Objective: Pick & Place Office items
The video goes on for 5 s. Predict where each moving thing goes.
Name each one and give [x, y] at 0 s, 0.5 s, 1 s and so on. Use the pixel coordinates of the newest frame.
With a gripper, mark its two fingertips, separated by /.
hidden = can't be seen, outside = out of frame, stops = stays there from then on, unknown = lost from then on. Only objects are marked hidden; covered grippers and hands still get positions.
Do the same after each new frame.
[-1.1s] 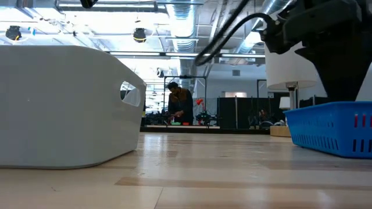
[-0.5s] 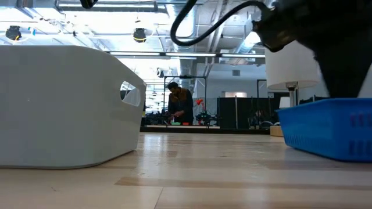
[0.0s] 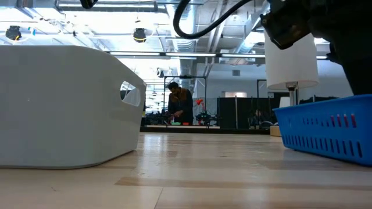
robot's left gripper: outside outside outside outside outside [91, 11]/outside [98, 36]/[94, 23] [102, 64]/[98, 55] [98, 79]/[92, 71] stops
robot's right gripper: [366, 104]/[371, 109] [351, 102]/[360, 109] [364, 101]/outside [324, 61]/[336, 75] outside/[285, 4] outside outside outside outside outside outside

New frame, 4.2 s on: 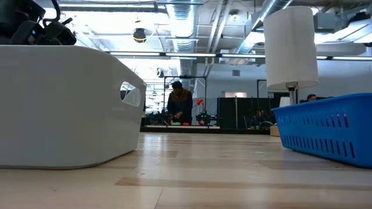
robot's right gripper: outside outside outside/[281, 1] [310, 44]/[298, 61] [312, 51]/[297, 65] stops

